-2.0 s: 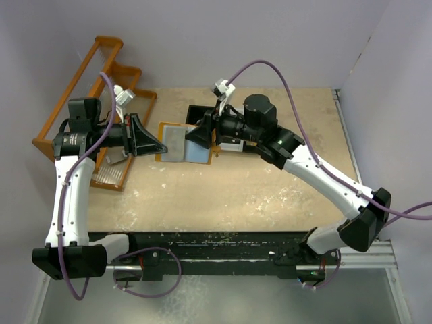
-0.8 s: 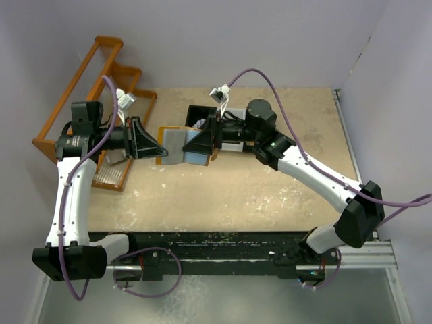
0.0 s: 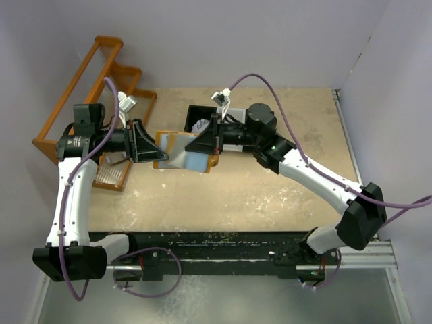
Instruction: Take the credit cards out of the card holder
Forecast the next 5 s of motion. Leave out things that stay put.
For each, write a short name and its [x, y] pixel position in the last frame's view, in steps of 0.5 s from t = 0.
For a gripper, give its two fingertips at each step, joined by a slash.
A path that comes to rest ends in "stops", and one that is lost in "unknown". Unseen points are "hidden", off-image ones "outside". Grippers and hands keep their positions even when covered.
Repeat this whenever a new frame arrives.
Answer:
orange card holder with blue sleeves: [183, 151] [185, 150] [185, 149] [184, 147] [179, 144] [182, 145] [184, 145] [185, 146] [186, 146] [185, 146] [176, 144]
gold credit card: [175, 149] [177, 148] [179, 148] [177, 146] [174, 144] [178, 145] [178, 146] [179, 147] [186, 148] [200, 147] [234, 133]
robot's left gripper: [169, 152]/[169, 154] [169, 149]/[169, 150] [169, 150]/[169, 150] [168, 147]/[168, 147] [166, 146]/[166, 146] [169, 147]/[169, 147] [169, 148]/[169, 148] [168, 148]/[168, 148] [168, 148]/[168, 148] [168, 147]/[168, 147] [162, 142]/[162, 142]
robot's right gripper: [186, 147]/[186, 147] [188, 147]/[188, 147] [198, 145]/[201, 136] [221, 117]/[231, 106] [177, 150]/[186, 143] [193, 149]/[196, 146] [187, 148]/[188, 146] [186, 146]/[186, 146] [196, 146]/[196, 146] [205, 146]/[205, 146] [244, 127]/[244, 127]

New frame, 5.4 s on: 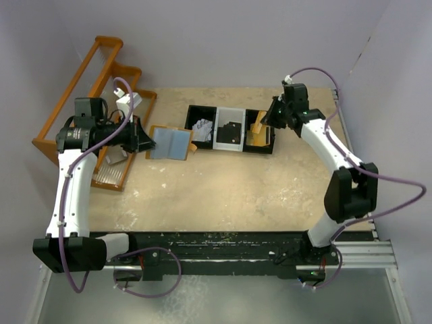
orange card holder with blue sleeves: [169, 143] [153, 144] [168, 149] [185, 152] [186, 152] [184, 148] stops
gold credit card: [259, 122] [257, 134] [258, 134] [259, 134] [259, 134] hidden hidden hidden hidden hidden hidden
silver credit card: [161, 142] [147, 143] [160, 148] [174, 150] [175, 150] [174, 148] [175, 147] [175, 147] [175, 148] stops
robot's left gripper: [157, 144]/[157, 144] [142, 145]/[142, 145] [155, 149]/[156, 150] [169, 151]/[169, 151] stops
robot's right gripper: [262, 121]/[262, 121] [265, 130]/[265, 130] [262, 118]/[275, 121] [221, 109]/[237, 105] [207, 124]/[217, 114] [177, 150]/[183, 143] [181, 156]/[186, 151] [179, 154]/[180, 152] [185, 152]/[185, 152] stops

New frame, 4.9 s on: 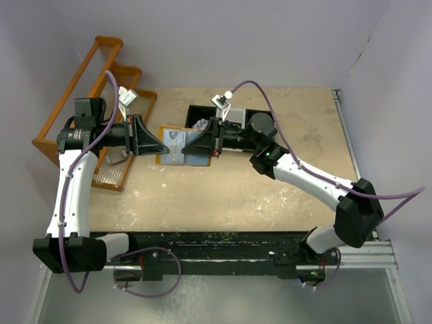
orange card holder with blue sleeves: [184, 146] [183, 148] [182, 152] [182, 157] [181, 168] [177, 182] [176, 190] stops
silver credit card: [175, 147] [186, 149] [200, 134] [215, 113] [205, 119] [203, 126] stops
robot's left gripper: [169, 148]/[169, 148] [169, 149]/[169, 149] [169, 147]/[169, 147] [165, 157]/[165, 157] [161, 164]/[161, 165] [161, 167]/[161, 168] [177, 176]/[177, 179] [151, 135]/[165, 152] [136, 153]/[156, 159] [127, 155]/[150, 158] [122, 164]/[146, 166]
robot's right gripper: [182, 149]/[182, 149] [191, 151]/[191, 151] [223, 142]/[223, 142] [220, 117]/[220, 117] [207, 124]/[207, 124] [202, 119]/[213, 122] [233, 108]/[250, 111] [284, 118]/[306, 129] [308, 154]/[332, 163] [314, 165]/[337, 177] [308, 164]/[332, 174]

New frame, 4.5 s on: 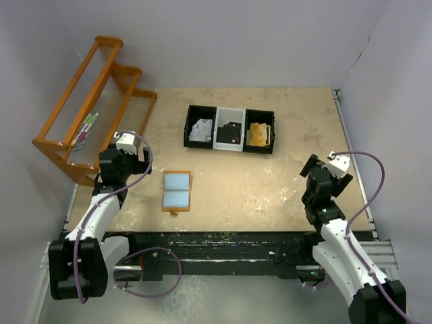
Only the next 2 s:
robot's left gripper: [128, 155]/[151, 158] [121, 162]/[145, 164] [124, 172]/[148, 175] [126, 175]/[150, 178] [127, 175]/[150, 178]
robot's right gripper: [314, 164]/[337, 176] [309, 164]/[333, 174] [298, 166]/[322, 170] [293, 168]/[318, 170] [293, 168]/[318, 169]

